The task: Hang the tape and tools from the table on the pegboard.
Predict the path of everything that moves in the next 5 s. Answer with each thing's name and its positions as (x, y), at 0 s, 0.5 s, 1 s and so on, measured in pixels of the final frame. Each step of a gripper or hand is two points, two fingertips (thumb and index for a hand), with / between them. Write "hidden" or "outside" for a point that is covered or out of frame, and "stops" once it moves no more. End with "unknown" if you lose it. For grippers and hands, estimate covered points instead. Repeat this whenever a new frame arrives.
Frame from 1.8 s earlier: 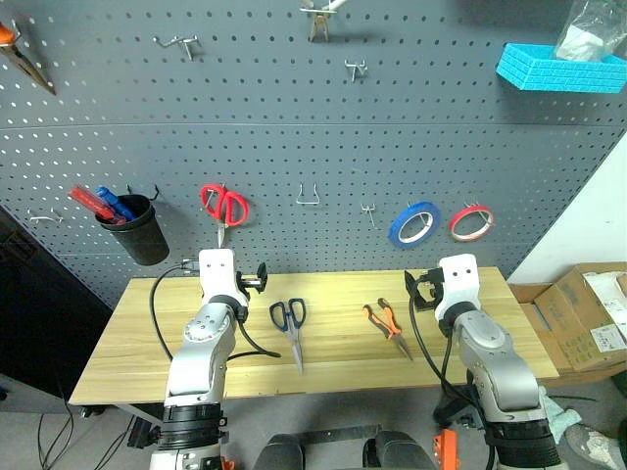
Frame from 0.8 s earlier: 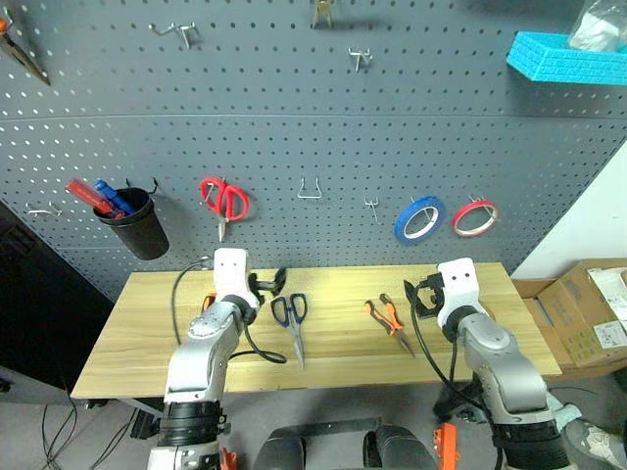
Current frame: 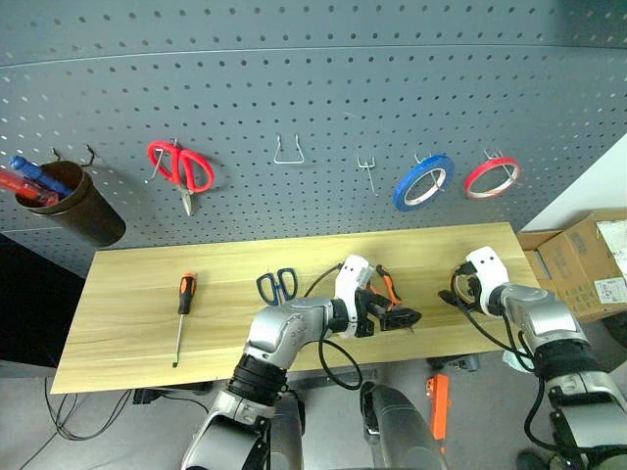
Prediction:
yellow tape roll: (472, 286) (472, 283) (467, 287) (449, 271) (417, 239) (386, 222) (375, 220) (368, 221) (355, 213) (362, 206) (369, 199)
orange and black pliers: (391, 297) (391, 296) (391, 296) (386, 303) (384, 314) (384, 319) (383, 320) (382, 320) (384, 317) (387, 310) (390, 304)
blue-handled scissors: (281, 302) (280, 300) (279, 301) (283, 310) (287, 321) (288, 324) (287, 325) (286, 325) (287, 322) (288, 315) (289, 308)
orange and black screwdriver: (183, 314) (182, 314) (181, 315) (186, 322) (194, 331) hidden hidden hidden hidden hidden (195, 316)
left gripper: (394, 303)/(421, 315) (398, 298)/(425, 312) (389, 286)/(416, 300) (357, 268)/(384, 280) (332, 253)/(358, 260) (324, 245)/(349, 248) (317, 241)/(343, 243) (313, 236)/(340, 239) (311, 246)/(339, 249) (306, 277)/(337, 279) (302, 308)/(334, 308)
right gripper: (438, 294)/(470, 276) (447, 287)/(470, 279) (448, 297)/(464, 290) (427, 292)/(438, 283) (396, 265)/(404, 256) (368, 249)/(377, 240) (362, 246)/(370, 237) (362, 247)/(381, 230) (360, 262)/(390, 237) (364, 284)/(392, 259) (367, 306)/(395, 281)

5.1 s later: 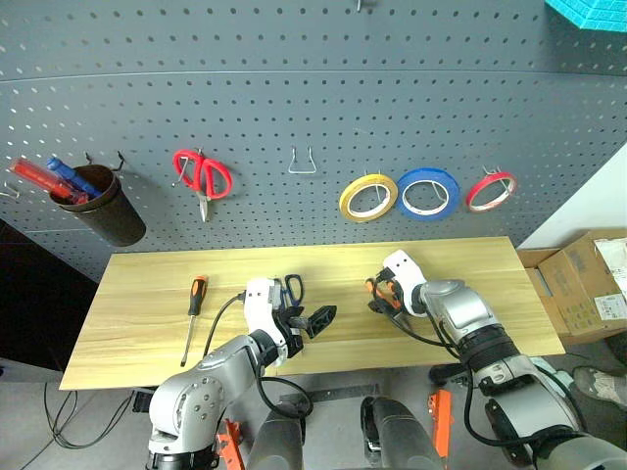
yellow tape roll: (368, 198) (373, 192) (373, 189) (374, 189) (377, 189) (375, 189) (376, 188) (381, 195) (384, 204) (388, 206) (385, 201)
orange and black pliers: (390, 302) (394, 299) (394, 297) (404, 298) (398, 296) (388, 294) (378, 290) (334, 227) (317, 120) (321, 147) (319, 156)
left gripper: (305, 307)/(337, 307) (307, 311)/(340, 311) (308, 311)/(341, 312) (307, 314)/(340, 315) (309, 313)/(342, 314) (309, 310)/(342, 312) (307, 309)/(338, 309) (276, 273)/(298, 269) (273, 209)/(291, 202) (266, 211)/(286, 203) (266, 243)/(289, 239)
right gripper: (369, 305)/(396, 281) (373, 307)/(399, 284) (378, 306)/(401, 287) (379, 303)/(405, 291) (385, 304)/(403, 296) (381, 302)/(394, 295) (371, 299)/(382, 293) (326, 238)/(339, 229) (305, 130)/(319, 124) (312, 153)/(324, 150) (325, 210)/(335, 194)

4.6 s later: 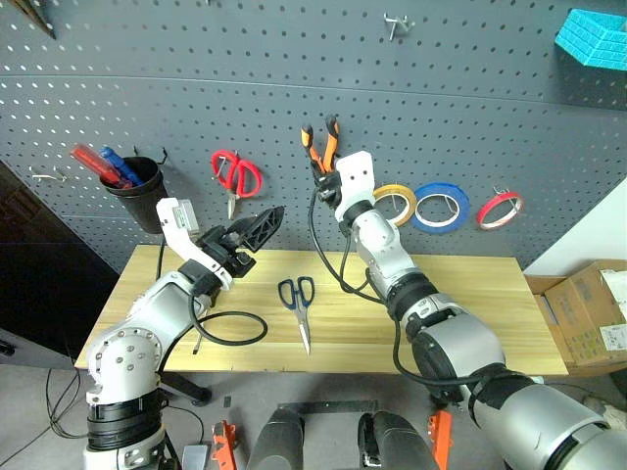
yellow tape roll: (389, 206) (384, 200) (378, 195) (374, 191) (369, 190) (375, 192) (395, 198) (382, 206) (380, 210) (378, 210) (375, 210)
orange and black pliers: (322, 159) (318, 155) (314, 151) (313, 148) (308, 148) (316, 149) (338, 152) (330, 163) (329, 168) (327, 169) (323, 170)
blue-handled scissors: (299, 310) (295, 308) (291, 306) (290, 304) (289, 305) (271, 291) (225, 254) (218, 204) (213, 202) (215, 201) (219, 200)
orange and black screwdriver: (206, 312) (200, 313) (194, 313) (192, 313) (188, 314) (192, 312) (205, 307) (204, 317) stops
left gripper: (265, 214)/(284, 207) (266, 250)/(290, 247) (268, 285)/(295, 288) (274, 308)/(302, 311) (282, 315)/(292, 316) (260, 301)/(269, 302) (206, 265)/(216, 267) (196, 220)/(205, 222) (193, 219)/(202, 221) (182, 242)/(205, 243) (171, 270)/(209, 270)
right gripper: (313, 164)/(326, 162) (328, 222)/(338, 202) (342, 279)/(349, 242) (354, 322)/(354, 274) (367, 339)/(360, 290) (353, 315)/(357, 271) (328, 265)/(353, 228) (324, 246)/(353, 211) (328, 244)/(354, 210) (327, 259)/(351, 224) (325, 280)/(349, 243)

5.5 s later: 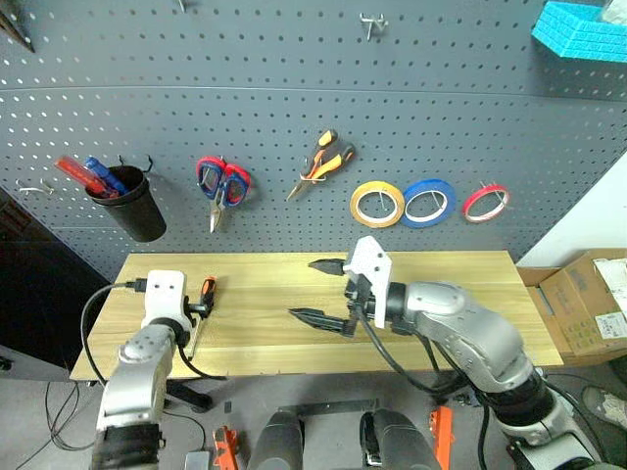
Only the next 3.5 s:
yellow tape roll: (377, 204) (378, 188) (371, 181) (383, 184) (387, 202) (379, 205) (371, 207) (377, 213)
orange and black pliers: (322, 164) (317, 142) (307, 136) (323, 136) (328, 161) (324, 164) (315, 166) (325, 174)
blue-handled scissors: (220, 192) (205, 179) (195, 175) (211, 170) (222, 187) (223, 192) (219, 196) (234, 201)
orange and black screwdriver: (202, 316) (193, 309) (191, 297) (189, 232) (106, 74) (108, 157) (117, 179) (138, 181)
left gripper: (164, 285)/(212, 285) (171, 275)/(204, 276) (189, 267)/(202, 267) (186, 202)/(201, 204) (100, 38)/(116, 35) (92, 126)/(107, 124) (84, 152)/(122, 142) (209, 204)/(261, 201)
right gripper: (289, 310)/(308, 264) (273, 301)/(291, 259) (285, 290)/(305, 252) (304, 224)/(330, 197) (280, 170)/(312, 157) (292, 164)/(324, 151) (297, 176)/(334, 159) (364, 219)/(410, 204)
human hand: outside outside outside outside (615, 431)/(615, 449) (593, 453)/(577, 447) (567, 438)/(555, 436) (588, 443)/(578, 435)

